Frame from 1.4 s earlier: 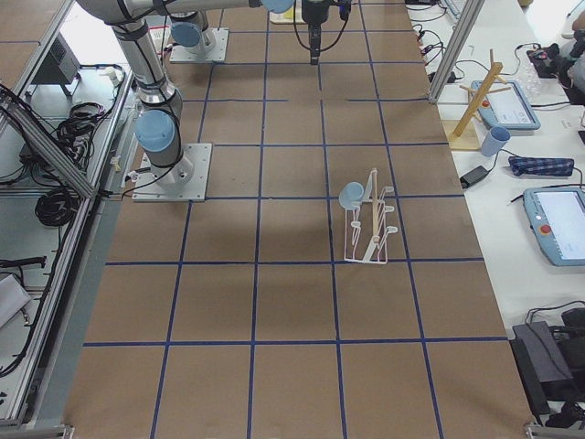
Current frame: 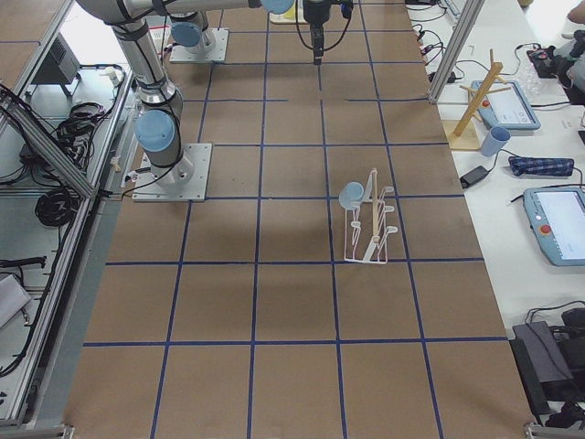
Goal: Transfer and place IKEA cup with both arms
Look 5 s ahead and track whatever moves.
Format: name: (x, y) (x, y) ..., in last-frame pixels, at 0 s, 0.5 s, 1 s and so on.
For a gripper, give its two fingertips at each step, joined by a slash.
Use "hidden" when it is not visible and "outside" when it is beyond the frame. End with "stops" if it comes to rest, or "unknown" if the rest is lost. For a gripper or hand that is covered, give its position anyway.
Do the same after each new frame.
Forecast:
robot's right gripper: (315, 47)/(317, 65) (316, 48)/(320, 66) (318, 64)/(333, 80) (318, 97)/(343, 110) (327, 137)/(354, 150) (338, 166)/(365, 178) (339, 174)/(365, 186) (340, 179)/(365, 191) (341, 182)/(366, 194) stops

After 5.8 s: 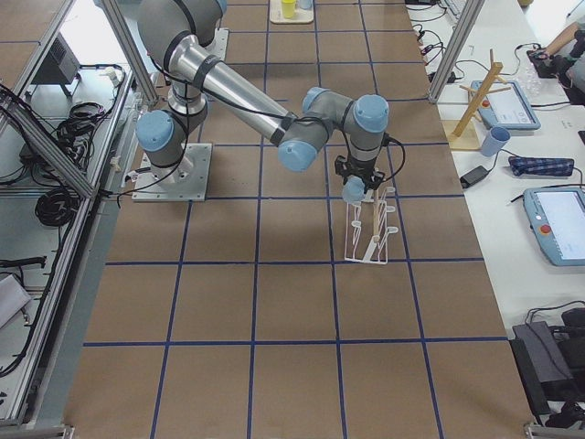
light blue cup: (354, 189) (351, 174) (348, 145) (344, 96) hidden hidden hidden hidden hidden hidden hidden
robot's right gripper: (347, 183)/(365, 192) (345, 170)/(365, 178) (338, 142)/(359, 148) (335, 90)/(354, 97) (330, 40)/(350, 45) (319, 13)/(339, 15) outside outside stops

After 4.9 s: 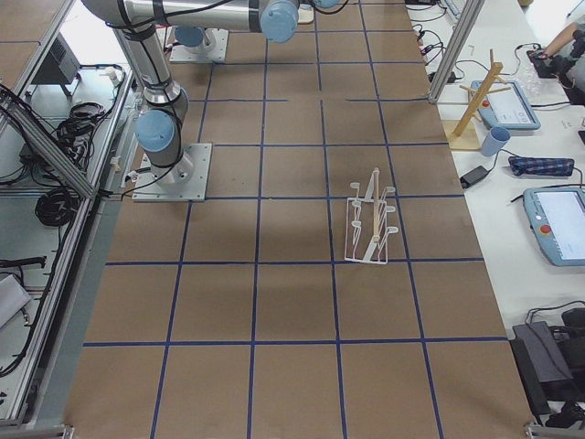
robot's right gripper: outside outside outside outside outside outside outside outside outside (313, 18)/(338, 28) (315, 51)/(336, 66)

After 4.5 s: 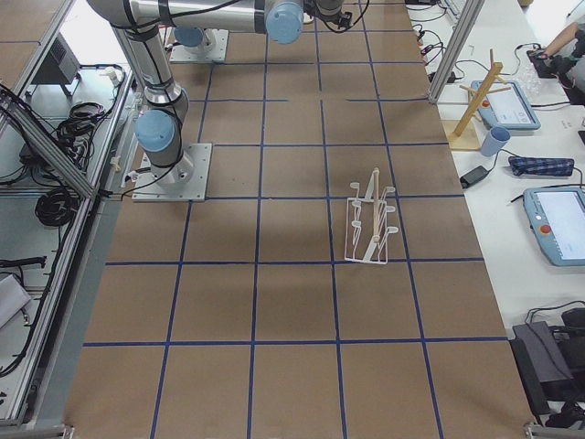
robot's left gripper: outside outside outside outside outside outside (305, 1)/(305, 2) (303, 8)/(303, 9) (301, 9)/(301, 10) outside/(300, 5) outside
robot's right gripper: (313, 17)/(338, 27) (315, 51)/(336, 65) (317, 65)/(330, 83) (321, 59)/(321, 78) stops

